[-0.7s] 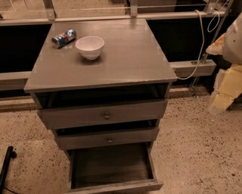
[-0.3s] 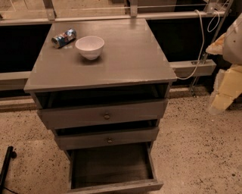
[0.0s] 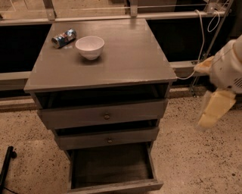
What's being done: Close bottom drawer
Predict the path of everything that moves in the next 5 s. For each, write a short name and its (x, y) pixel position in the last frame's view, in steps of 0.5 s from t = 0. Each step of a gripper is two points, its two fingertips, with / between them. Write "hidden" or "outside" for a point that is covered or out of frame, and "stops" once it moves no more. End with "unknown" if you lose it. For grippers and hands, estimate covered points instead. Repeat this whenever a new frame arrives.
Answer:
robot gripper with yellow fingers: (194, 69)/(199, 128) (182, 113)/(181, 170) (170, 131)/(168, 186) (155, 141)/(155, 189) (133, 161)/(138, 192) (132, 161)/(139, 192) (130, 162)/(137, 192) (126, 171)/(132, 192) outside outside outside

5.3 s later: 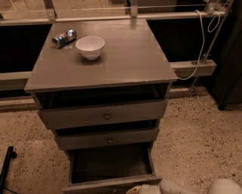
grey wooden drawer with knob: (112, 167) (112, 167) (112, 166) (111, 163) (111, 159) (111, 155) (110, 153) (110, 153) (110, 153) (110, 153) (110, 151)
robot gripper with yellow fingers: (126, 192)/(127, 192) (125, 192)/(125, 192) (124, 190)/(124, 192) (124, 184)/(124, 186) (124, 179)/(125, 181) (123, 174)/(124, 176) (121, 174)/(122, 176) (119, 177)/(119, 178) (116, 180)/(117, 181) (117, 174)/(118, 176) (116, 169)/(116, 171)

